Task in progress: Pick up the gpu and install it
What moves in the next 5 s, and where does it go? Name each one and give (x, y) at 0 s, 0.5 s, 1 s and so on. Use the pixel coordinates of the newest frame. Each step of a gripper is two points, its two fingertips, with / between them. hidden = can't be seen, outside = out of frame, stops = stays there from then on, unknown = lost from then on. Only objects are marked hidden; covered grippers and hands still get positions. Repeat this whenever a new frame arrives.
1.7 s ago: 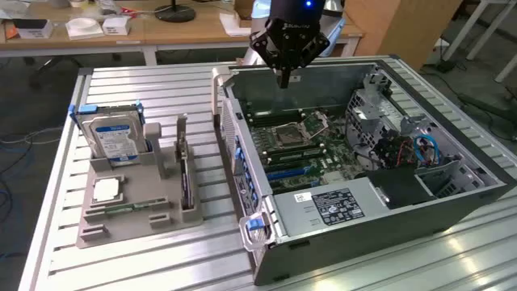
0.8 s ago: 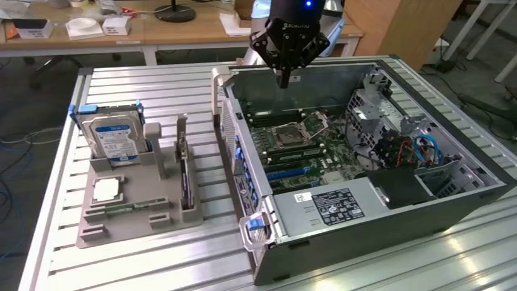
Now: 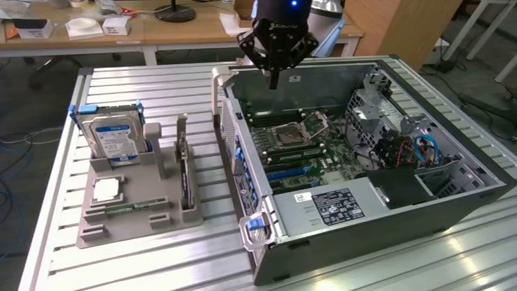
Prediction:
gripper: (272, 87)/(271, 87) (261, 88)/(261, 88) (251, 89)/(251, 89) (241, 90)/(241, 90) (232, 91)/(232, 91) (223, 92)/(223, 92) (212, 93)/(212, 93) (200, 94)/(200, 94) (189, 95)/(189, 95) (177, 96)/(177, 96) (168, 97)/(167, 97)

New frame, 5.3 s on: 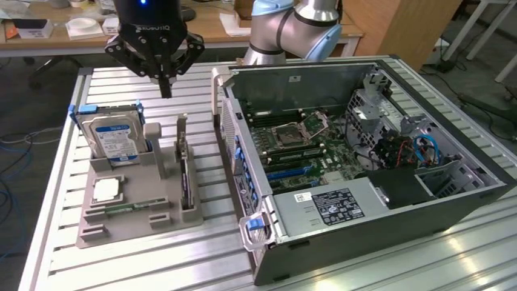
gripper: (168, 97)/(167, 97) (168, 97)/(167, 97) (168, 97)/(167, 97) (173, 97)/(161, 98) (179, 96)/(155, 97) (183, 95)/(151, 97) (181, 97)/(149, 99) (180, 100)/(148, 104) (181, 109)/(150, 112) (183, 116)/(151, 119) (184, 120)/(152, 124)

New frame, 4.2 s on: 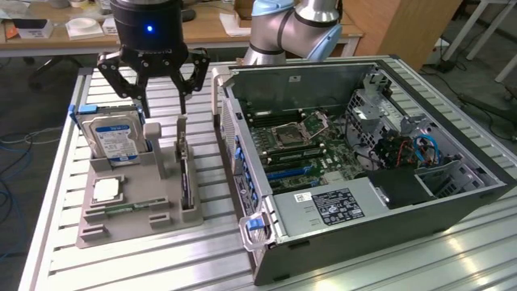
gripper: (182, 112)/(150, 116) (183, 117)/(152, 121) (184, 122)/(153, 126) (185, 127)/(154, 131) (185, 131)/(155, 135) (186, 135)/(156, 139) (186, 140)/(157, 144) (188, 143)/(159, 148) (191, 146)/(162, 151) (192, 151)/(163, 156) (193, 157)/(165, 161)

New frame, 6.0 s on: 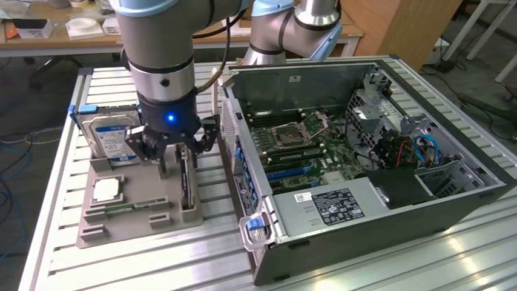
gripper: (194, 165)/(167, 170) (197, 168)/(170, 172) (199, 170)/(172, 174) (199, 173)/(172, 176) stops

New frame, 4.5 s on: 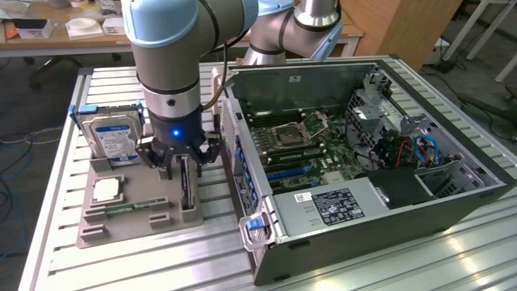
graphics card: (185, 171) (185, 171) (185, 171) (186, 171) (186, 171) (186, 171) (185, 167) (184, 162) (182, 156) (181, 148) (179, 138)
gripper: (199, 174)/(173, 177) (199, 174)/(174, 177) (194, 175)/(179, 177) (191, 176)/(182, 177) (191, 176)/(182, 177) (191, 176)/(182, 177) (191, 173)/(181, 174) (190, 167)/(180, 168) (189, 160)/(179, 160) (187, 151)/(178, 152) (186, 143)/(176, 144)

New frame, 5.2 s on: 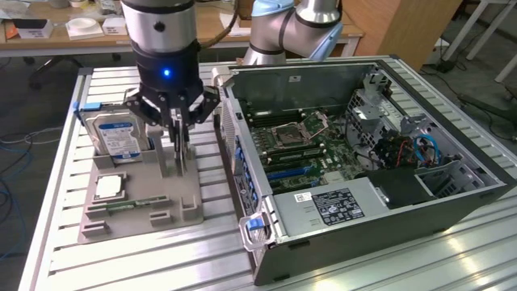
graphics card: (179, 134) (178, 127) (177, 119) (176, 111) (175, 103) (174, 94) (174, 86) (173, 77) (183, 74) (197, 73) (210, 72)
gripper: (186, 140)/(175, 140) (185, 130)/(174, 131) (184, 122)/(172, 123) (183, 117)/(172, 117) (182, 108)/(170, 108) (180, 97)/(168, 97) (179, 84)/(166, 84) (178, 79)/(166, 79) (189, 78)/(177, 79) (200, 77)/(188, 77) (211, 76)/(199, 76)

